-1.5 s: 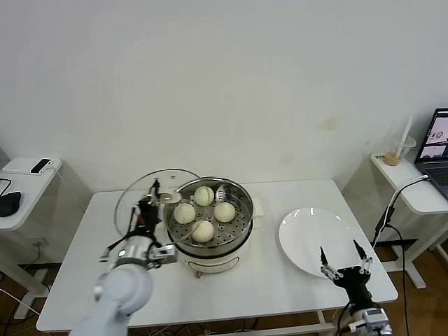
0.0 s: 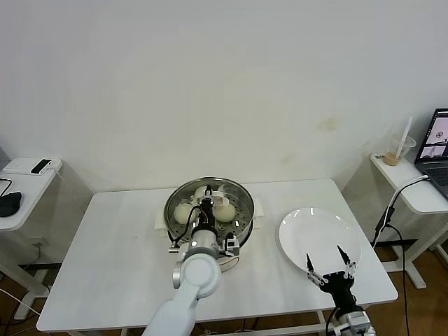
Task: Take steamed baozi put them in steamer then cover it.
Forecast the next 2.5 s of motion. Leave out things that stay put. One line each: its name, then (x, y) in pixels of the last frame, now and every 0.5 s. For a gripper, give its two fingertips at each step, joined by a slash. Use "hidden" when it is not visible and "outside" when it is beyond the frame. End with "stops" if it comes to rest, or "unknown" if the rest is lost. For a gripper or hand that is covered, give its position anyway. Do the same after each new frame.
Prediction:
robot's left gripper: (210, 176)/(210, 178) (208, 176)/(208, 178) (206, 175)/(207, 180) (203, 172)/(208, 190) (186, 184)/(200, 205) (129, 205)/(163, 217)
robot's right gripper: (343, 242)/(312, 248) (340, 243)/(309, 249) (339, 243)/(308, 250) (337, 244)/(307, 252) (339, 247)/(309, 254) (336, 248)/(306, 256)

